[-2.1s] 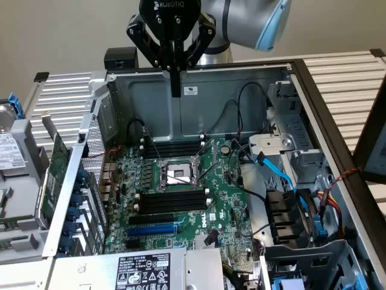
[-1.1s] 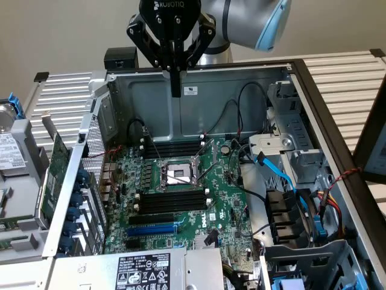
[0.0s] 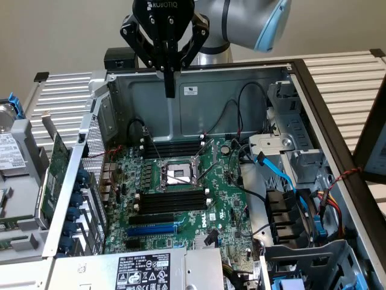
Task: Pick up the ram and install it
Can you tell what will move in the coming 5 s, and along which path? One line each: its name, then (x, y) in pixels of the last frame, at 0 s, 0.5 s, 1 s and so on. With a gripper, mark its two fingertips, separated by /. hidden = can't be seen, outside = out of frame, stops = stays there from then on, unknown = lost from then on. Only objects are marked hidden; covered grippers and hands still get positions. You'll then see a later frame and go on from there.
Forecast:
black Robotiq gripper: (168, 97)/(173, 97) (160, 98)/(165, 98) (151, 99)/(155, 99) (138, 100)/(143, 100) (126, 101)/(131, 101) (112, 102)/(117, 102) (95, 103)/(100, 103) (80, 105)/(85, 105) (64, 106)/(70, 107) (49, 109)/(55, 109) (34, 111)/(39, 111)

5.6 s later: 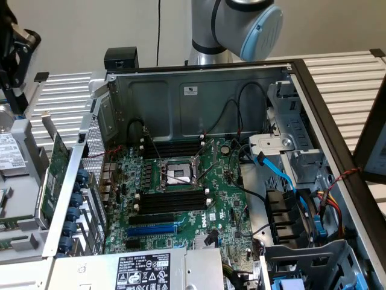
black Robotiq gripper: (16, 114)/(21, 114) (3, 118)/(7, 118) outside outside outside outside outside outside outside outside outside

